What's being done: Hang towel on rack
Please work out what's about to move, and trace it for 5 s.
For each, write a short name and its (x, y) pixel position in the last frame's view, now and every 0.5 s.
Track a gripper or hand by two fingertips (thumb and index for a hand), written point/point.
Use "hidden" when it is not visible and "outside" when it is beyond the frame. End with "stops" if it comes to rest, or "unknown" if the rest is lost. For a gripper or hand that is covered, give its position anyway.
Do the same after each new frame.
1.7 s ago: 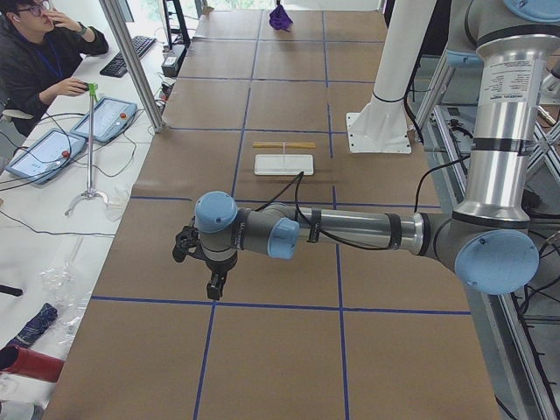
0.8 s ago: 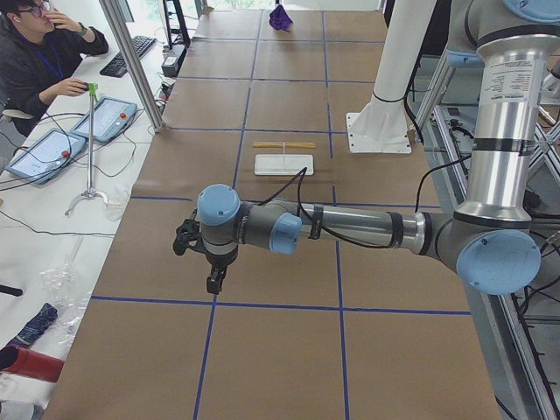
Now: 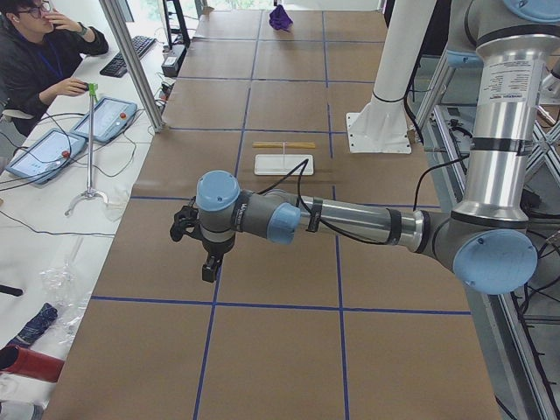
purple towel: (280, 18) (280, 18) (280, 18) (279, 18) (277, 17) (274, 16) (265, 14) (256, 11) (248, 14) (244, 23) (240, 32)
robot's left gripper: (213, 277)/(225, 249) (213, 275)/(224, 247) (213, 275)/(224, 247) (213, 275)/(224, 247) (213, 275)/(224, 246) (214, 270)/(225, 242) (207, 253)/(219, 225) (202, 213)/(212, 187) (216, 164)/(224, 140) (235, 127)/(236, 102) (252, 111)/(244, 89)
robot's right gripper: (276, 6)/outside (275, 8)/(273, 0) (279, 11)/(276, 2) (280, 10)/(277, 2) (280, 9)/(279, 8) (274, 3)/(274, 3) outside outside outside (243, 14)/(243, 14) (239, 18)/(239, 18)

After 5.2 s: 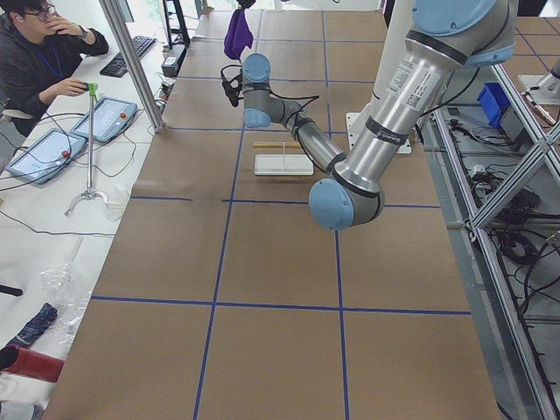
purple towel: (238, 35) (240, 36) (241, 36) (245, 41) (251, 49) hidden hidden hidden hidden (262, 60) (263, 66)
robot's left gripper: (256, 105)/(246, 83) (263, 87)/(250, 67) (266, 71)/(252, 52) (263, 77)/(248, 59) (261, 78)/(245, 60) (262, 75)/(245, 58) (262, 73)/(246, 56) (263, 70)/(247, 54) (266, 70)/(251, 55) (266, 68)/(254, 55) (263, 65)/(256, 58)
robot's right gripper: (239, 16)/(239, 16) (239, 9)/(239, 10) (240, 9)/(241, 9) (249, 26)/(249, 27) (255, 37)/(255, 37) (257, 40)/(257, 41) stops

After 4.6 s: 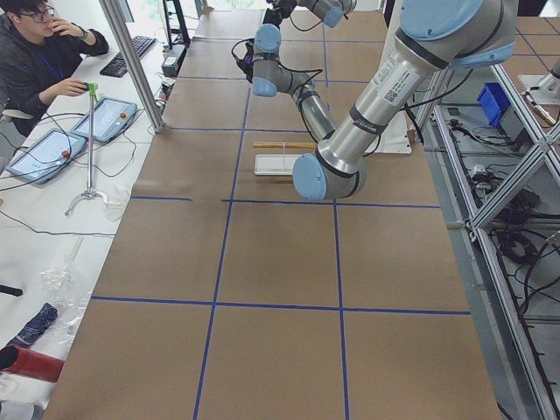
purple towel: (262, 60) (263, 68) (265, 76) (267, 83) (271, 89) (275, 94) (273, 106) (271, 118) (273, 127) (274, 135) (275, 143)
robot's left gripper: (265, 67)/(255, 56) (262, 64)/(257, 59) (260, 61)/(260, 61) (261, 61)/(260, 61) (261, 62)/(260, 61) (265, 70)/(264, 69) (265, 80)/(264, 79) (263, 94)/(262, 93) (268, 106)/(267, 106) (273, 121)/(273, 121) (275, 138)/(275, 137)
robot's right gripper: (260, 40)/(260, 41) (260, 40)/(260, 40) (260, 40)/(261, 41) (260, 33)/(265, 43) (259, 26)/(265, 39) (253, 17)/(259, 28) (250, 21)/(256, 28) (247, 23)/(253, 26) stops

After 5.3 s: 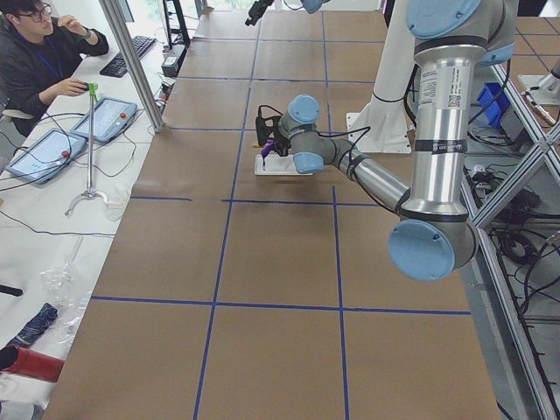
purple towel: (275, 147) (275, 152) (276, 157) (277, 161) stops
hand on the right: (62, 19)/(58, 21) (69, 4)/(65, 2) (61, 8)/(55, 8) (53, 12)/(45, 16) (53, 13)/(45, 16) (53, 13)/(45, 16) (54, 13)/(46, 17) (55, 13)/(47, 18) (56, 13)/(49, 18) stops
robot's left gripper: (274, 146)/(274, 145) (272, 155)/(272, 154) (273, 162)/(271, 150) (270, 174)/(269, 150) (255, 206)/(260, 183) (232, 245)/(244, 224) (225, 256)/(237, 232) (236, 278)/(245, 251) (240, 295)/(247, 265) (234, 297)/(242, 266) (234, 297)/(241, 265)
robot's right gripper: (247, 25)/(252, 25) (247, 25)/(252, 25) (246, 25)/(252, 25) (246, 24)/(250, 20) (249, 17)/(250, 6) (259, 10)/outside (263, 3)/outside (268, 1)/outside (269, 2)/outside (275, 0)/outside (277, 0)/outside

